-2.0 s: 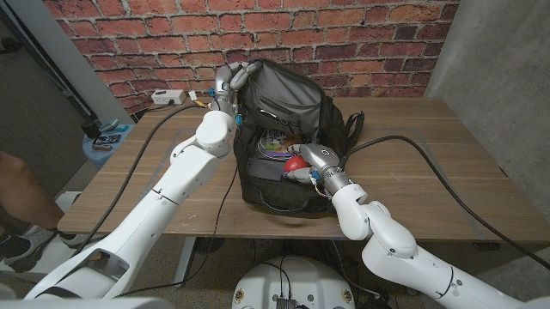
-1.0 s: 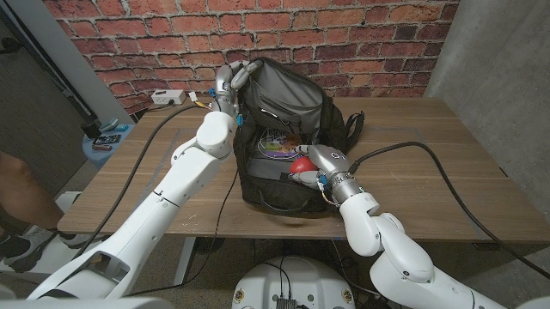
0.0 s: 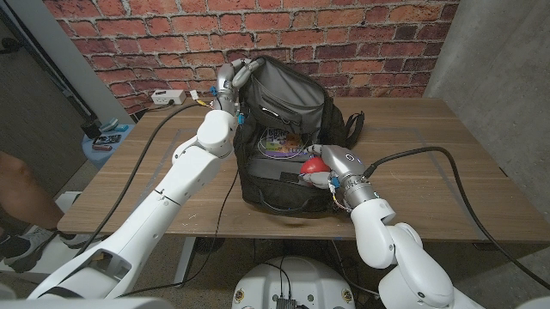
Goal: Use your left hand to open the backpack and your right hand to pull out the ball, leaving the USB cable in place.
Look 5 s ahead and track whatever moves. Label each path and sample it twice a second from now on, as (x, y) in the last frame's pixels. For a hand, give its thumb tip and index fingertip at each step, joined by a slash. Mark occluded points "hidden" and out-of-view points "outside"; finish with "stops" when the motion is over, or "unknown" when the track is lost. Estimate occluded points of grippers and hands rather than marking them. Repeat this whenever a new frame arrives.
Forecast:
red ball: (315, 170) (326, 170) (339, 170) (349, 169) (357, 167) (365, 162) (373, 157) (378, 153) (382, 150) (386, 147) (388, 144)
left robot hand: (250, 61)/(264, 60) (252, 60)/(266, 60) (254, 59)/(268, 59) (255, 59)/(269, 59) (255, 61)/(269, 60) (254, 62)/(267, 61) (252, 64)/(266, 63) (252, 67)/(266, 67) (253, 70)/(266, 71) (254, 75)/(267, 75) (253, 81)/(265, 82)
right robot hand: (299, 177)/(304, 150) (310, 176)/(316, 151) (323, 174)/(331, 150) (331, 173)/(341, 150) (339, 170)/(350, 147) (347, 165)/(357, 142) (354, 159)/(365, 138) (359, 156)/(370, 135) (363, 152)/(374, 132) (367, 150)/(378, 129) (370, 147)/(381, 126)

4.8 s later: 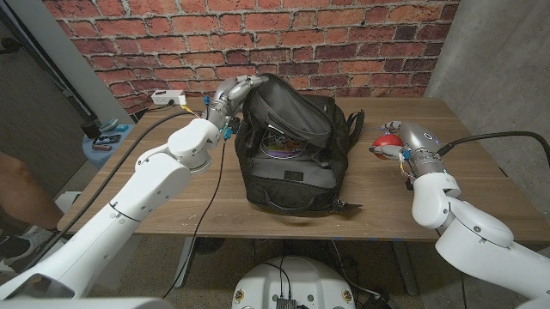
red ball: (388, 146) (388, 142) (387, 140) (385, 138) (383, 136) (381, 134) (379, 132) (378, 132) (381, 132) (386, 133) (390, 135)
left robot hand: (255, 78)/(268, 78) (251, 84)/(262, 86) (249, 91)/(261, 94) (248, 97)/(261, 100) (249, 103)/(263, 107) (250, 108)/(266, 118) (251, 112)/(269, 125) (249, 110)/(267, 118) (247, 106)/(265, 108) (243, 99)/(257, 95) (237, 92)/(243, 85)
right robot hand: (370, 149)/(380, 128) (370, 145)/(382, 124) (369, 143)/(380, 122) (368, 141)/(379, 120) (366, 138)/(377, 118) (364, 136)/(375, 116) (362, 134)/(373, 115) (361, 133)/(372, 114) (364, 134)/(375, 115) (370, 135)/(381, 117) (374, 136)/(385, 119)

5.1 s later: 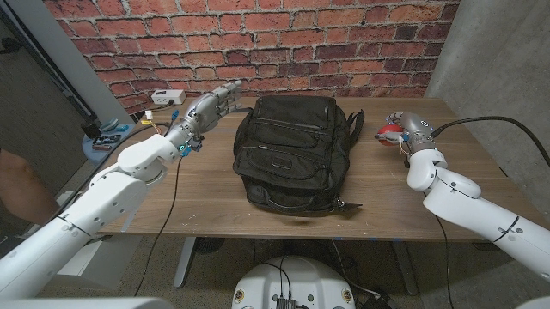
red ball: (391, 135) (392, 137) (393, 139) (393, 143) stops
left robot hand: (235, 91)/(241, 82) (228, 93)/(233, 85) (220, 95)/(227, 88) (221, 97)/(228, 91) (222, 98)/(230, 92) (223, 99)/(231, 93) stops
right robot hand: (375, 136)/(386, 119) (376, 138)/(387, 121) (377, 140)/(388, 124) (378, 143)/(388, 129) (378, 144)/(388, 131) stops

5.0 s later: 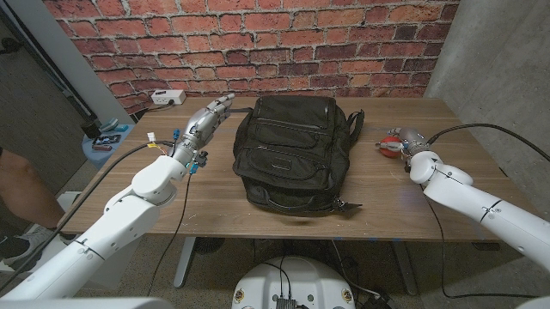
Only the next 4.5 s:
right robot hand: (376, 145)/(386, 133) (374, 145)/(386, 133) (374, 143)/(387, 131) (373, 142)/(387, 130) (373, 140)/(388, 128) (372, 137)/(387, 126) (370, 133)/(386, 122) (370, 129)/(386, 119) (373, 121)/(386, 117) (377, 112)/(386, 115)

